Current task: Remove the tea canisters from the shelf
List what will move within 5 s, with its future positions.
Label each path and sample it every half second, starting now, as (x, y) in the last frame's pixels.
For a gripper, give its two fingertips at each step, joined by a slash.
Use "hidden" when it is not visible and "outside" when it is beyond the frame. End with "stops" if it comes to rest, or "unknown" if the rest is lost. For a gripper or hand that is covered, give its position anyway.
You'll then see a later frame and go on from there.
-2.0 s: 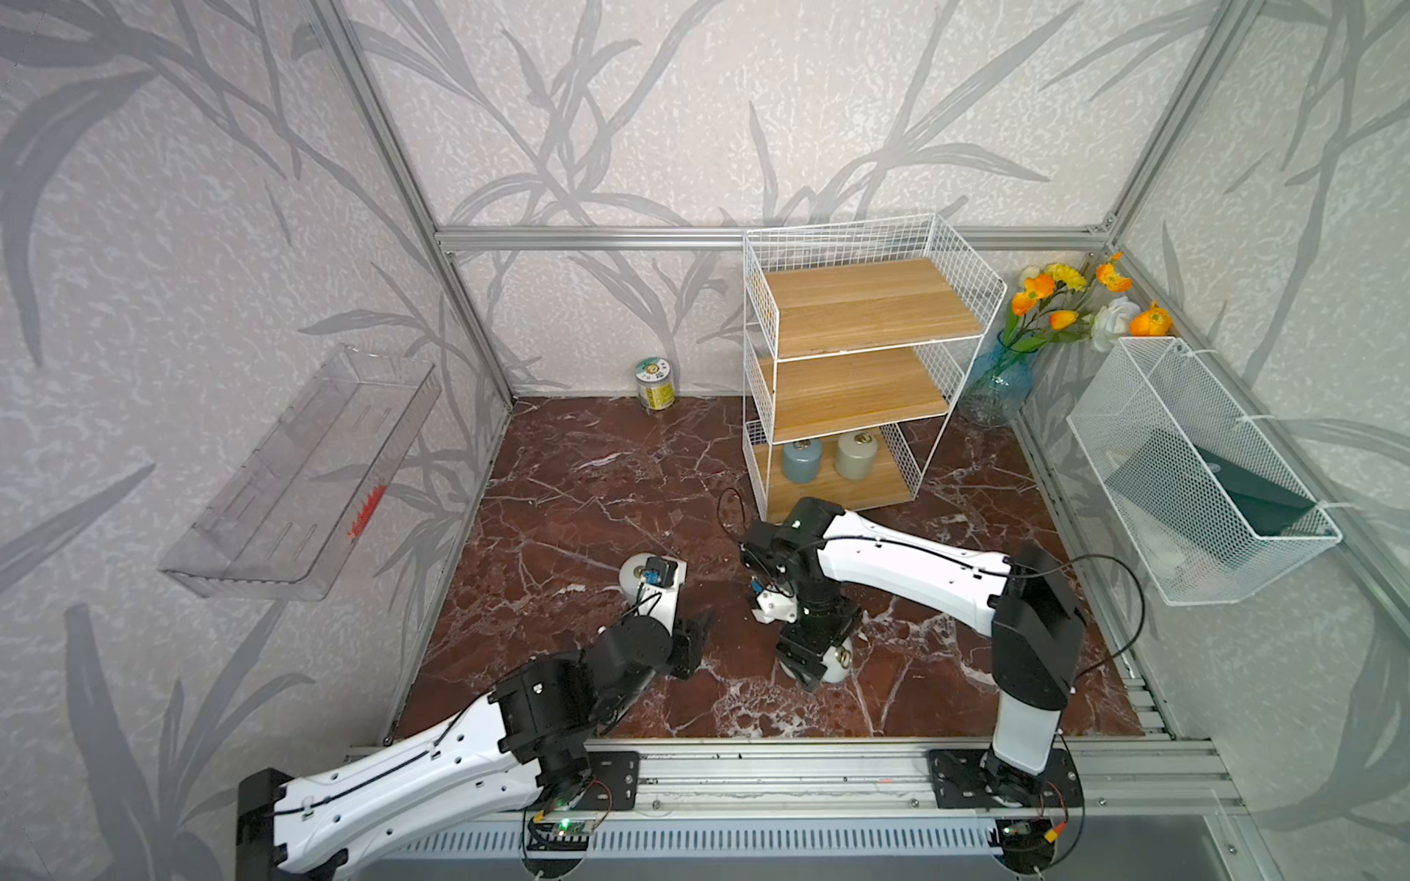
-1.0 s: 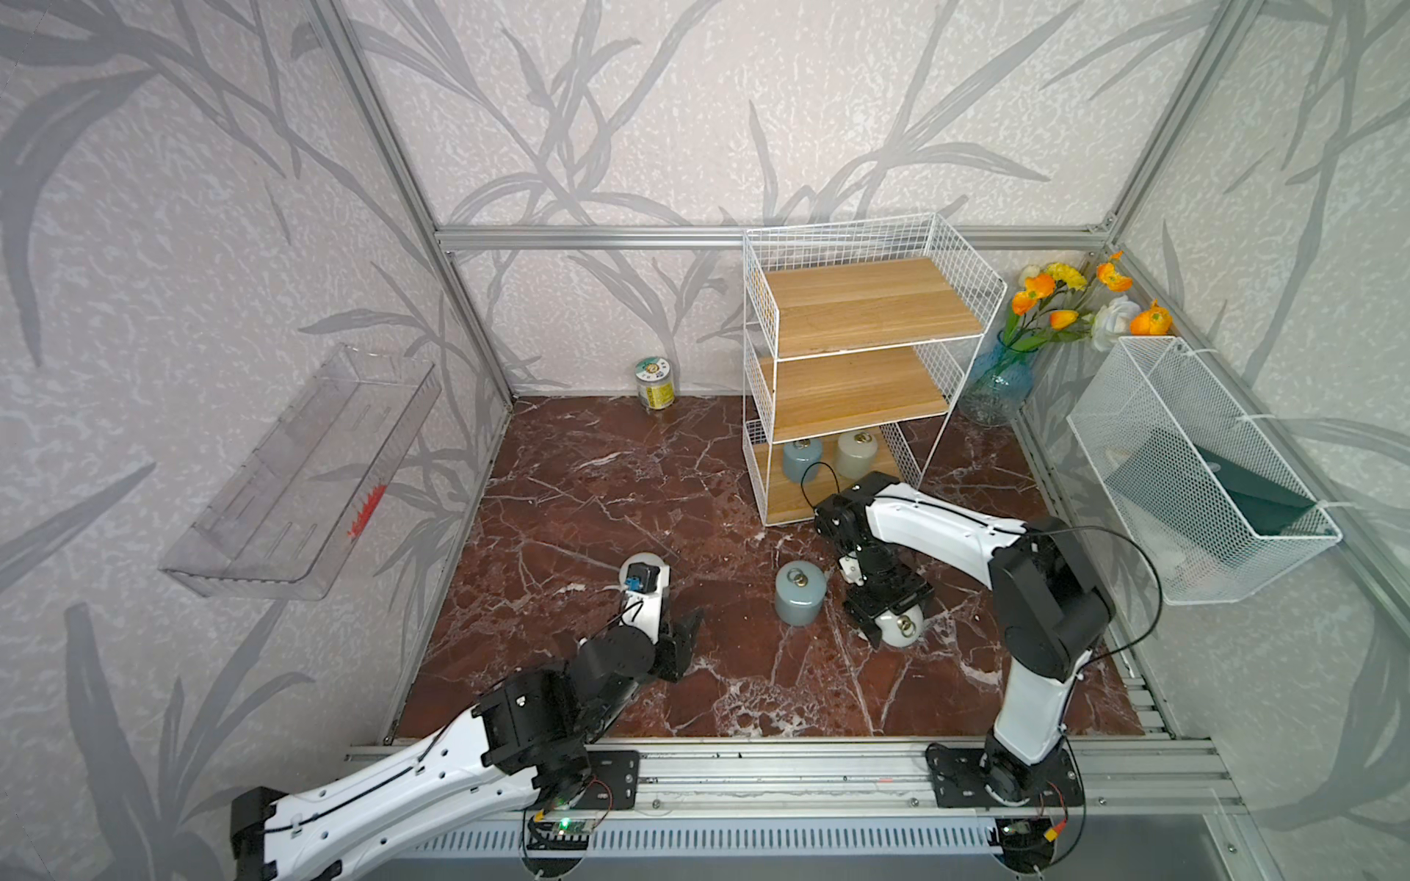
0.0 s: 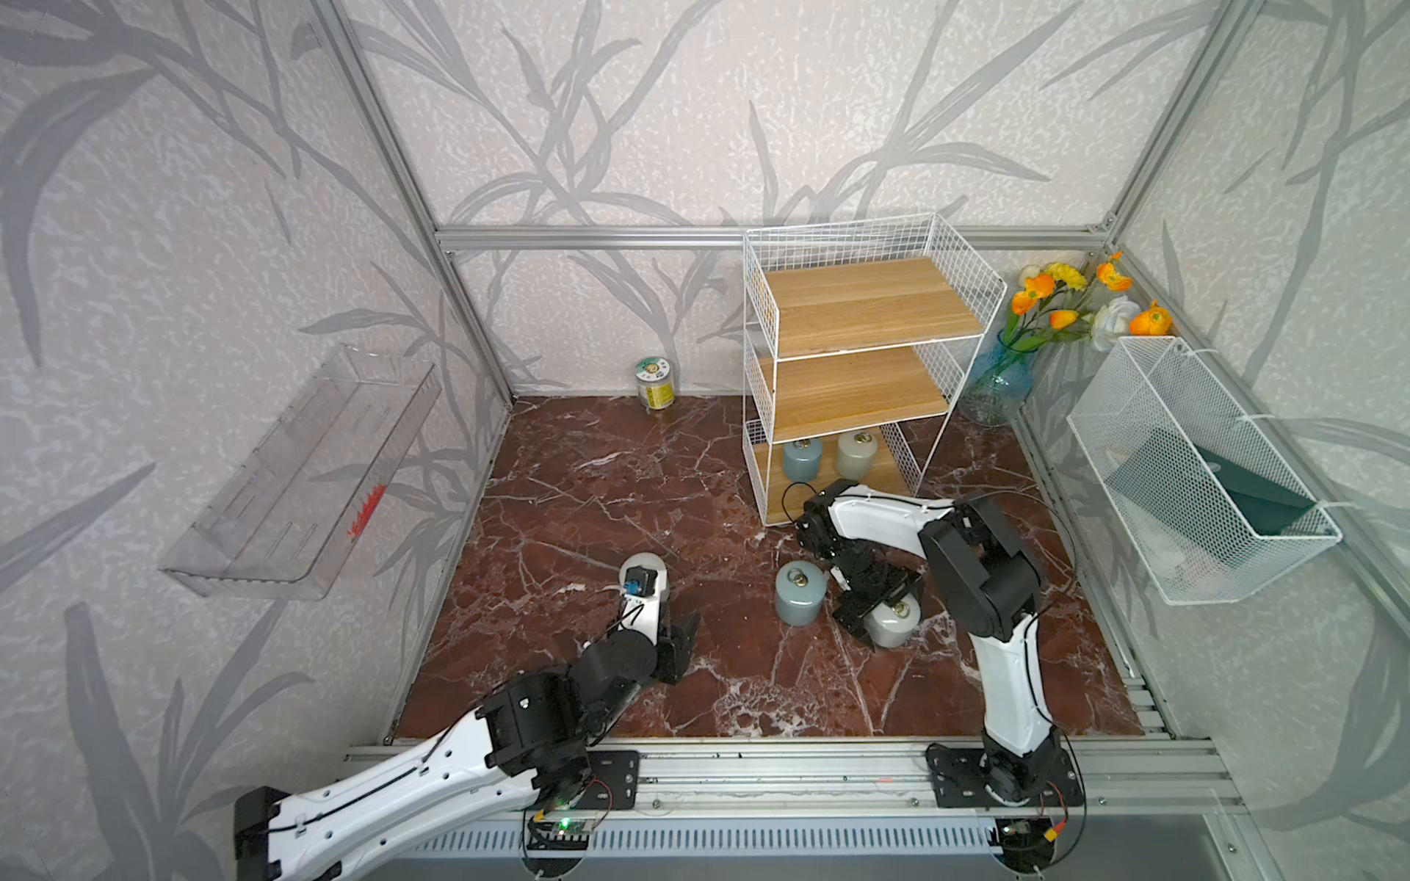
cream tea canister: (855, 454) (855, 454) (855, 454) (855, 454) (855, 454) (855, 454) hidden hidden hidden (859, 474) (843, 522)
robot's right gripper: (876, 652)/(918, 614) (858, 608)/(902, 572) (861, 579)/(912, 562) (864, 535)/(907, 535) (838, 499)/(883, 501) (835, 469)/(881, 471) (835, 460)/(882, 461) (836, 454)/(883, 455) (845, 450)/(882, 454) (845, 479)/(883, 479) (822, 536)/(862, 522)

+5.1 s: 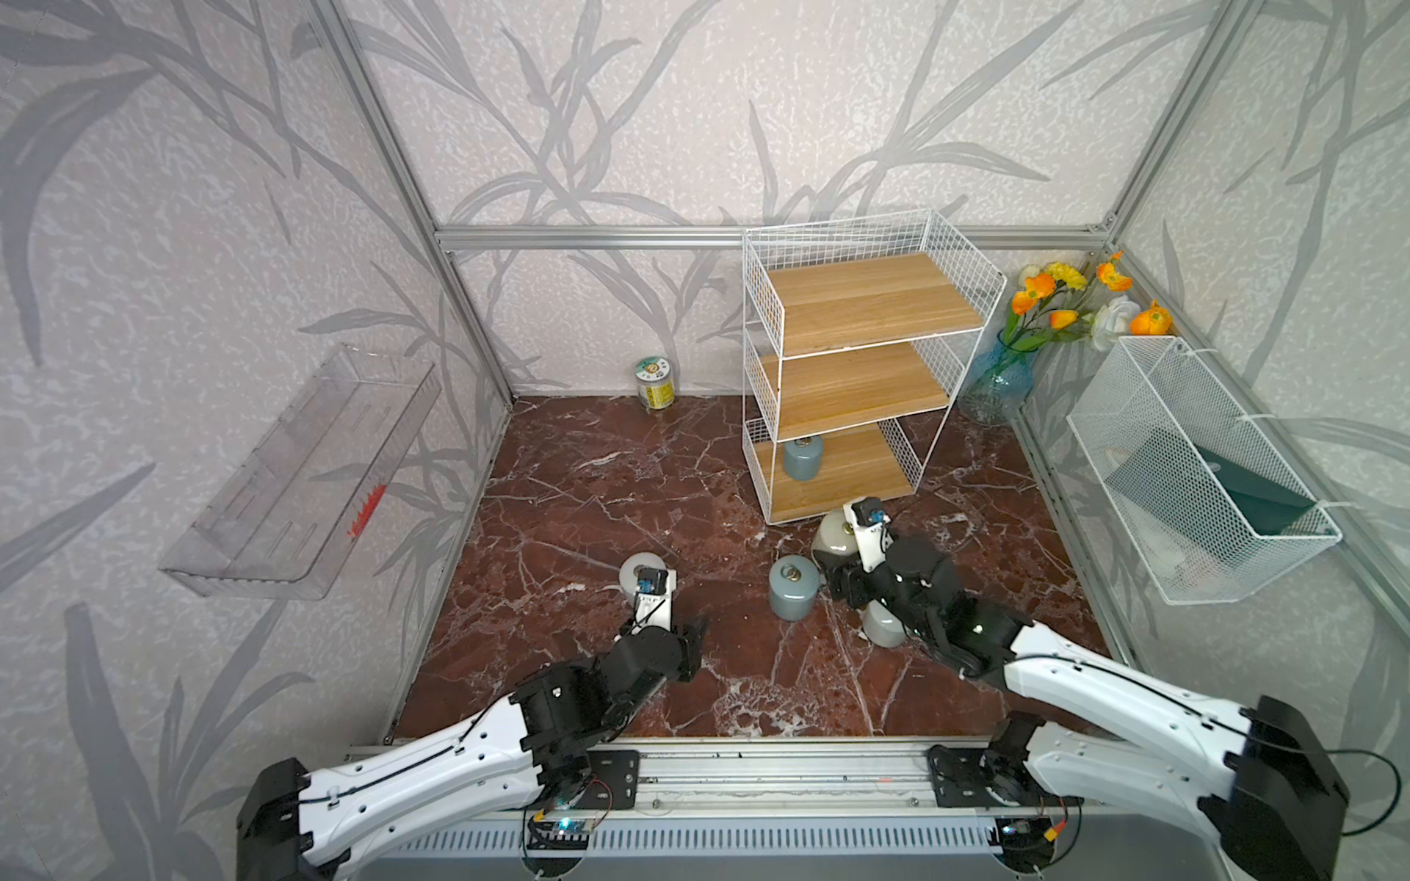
cream tea canister: (837, 540) (846, 608) (828, 637) stops
blue tea canister: (802, 456) (802, 456) (802, 456) (802, 456) (802, 456) (802, 456) (802, 456) (801, 456) (798, 456) (807, 462) (828, 486)
robot's right gripper: (818, 552)/(858, 532) (823, 634)/(860, 605) (805, 657)/(841, 630) (803, 655)/(842, 630) (806, 625)/(853, 594) (843, 554)/(898, 541) (808, 508)/(857, 495) (794, 477)/(840, 469) (776, 459)/(820, 449) (785, 460)/(820, 453) (808, 499)/(845, 489)

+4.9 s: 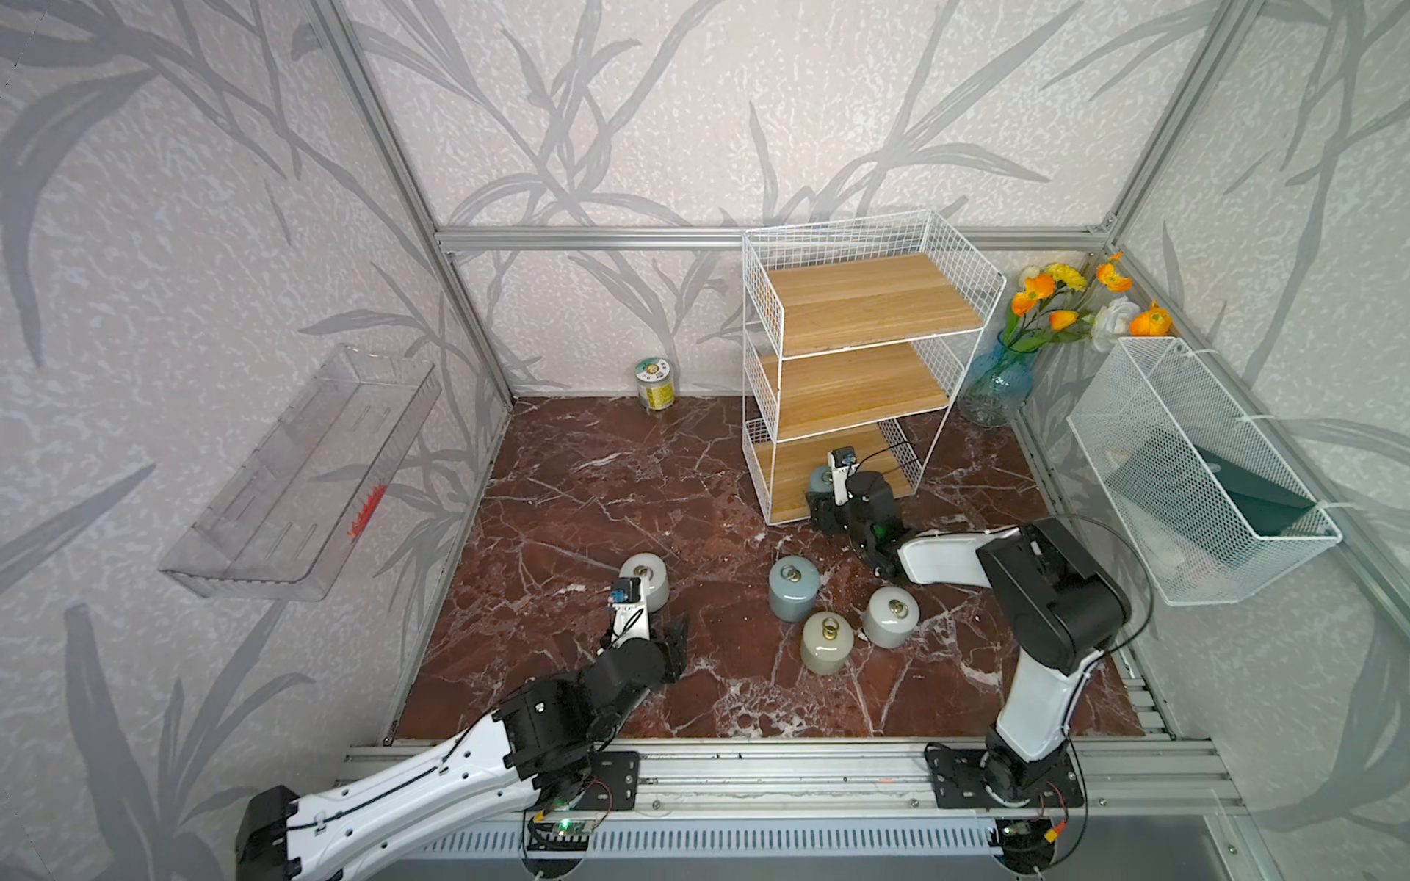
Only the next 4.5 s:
blue tea canister: (828, 487) (811, 501) (751, 570) (709, 597) stops
robot's left gripper: (652, 616)/(686, 617) (652, 616)/(686, 618) (649, 604)/(685, 607) (639, 604)/(675, 605) (633, 603)/(672, 605) (556, 547)/(628, 541) (523, 542)/(585, 524) (534, 543)/(592, 532) (559, 523)/(613, 517) (558, 518)/(612, 513)
robot's right gripper: (807, 495)/(843, 486) (797, 508)/(837, 485) (734, 603)/(766, 568) (694, 622)/(722, 587) (679, 613)/(719, 572) (738, 536)/(794, 494) (928, 489)/(997, 490) (912, 525)/(969, 521) (912, 514)/(967, 512) (910, 514)/(965, 512)

